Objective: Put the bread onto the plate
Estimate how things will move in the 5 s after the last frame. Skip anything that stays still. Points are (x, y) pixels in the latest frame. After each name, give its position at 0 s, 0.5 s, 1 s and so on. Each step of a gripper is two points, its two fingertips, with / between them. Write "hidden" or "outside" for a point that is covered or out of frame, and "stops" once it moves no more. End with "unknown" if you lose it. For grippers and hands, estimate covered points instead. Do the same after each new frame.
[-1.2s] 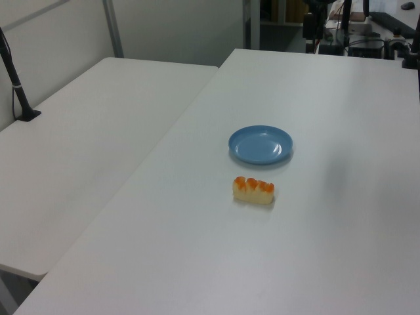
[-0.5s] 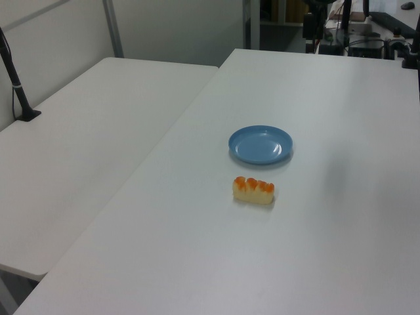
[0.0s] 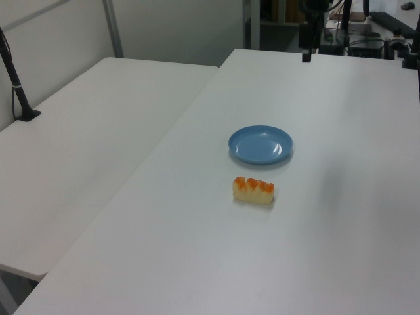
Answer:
yellow bread with orange top: (253, 190) (253, 190) (253, 190) (253, 190) (252, 187) (255, 159) (262, 129) (261, 137) (260, 141) stops
gripper: (317, 48)/(308, 61) (289, 103)/(281, 119) (269, 156)/(261, 174) (261, 178)/(252, 197) (259, 191)/(256, 198) (260, 161)/(258, 166) (270, 128)/(268, 133) (266, 137)/(263, 147) (263, 127)/(257, 143) (291, 65)/(283, 80) (315, 41)/(307, 55)

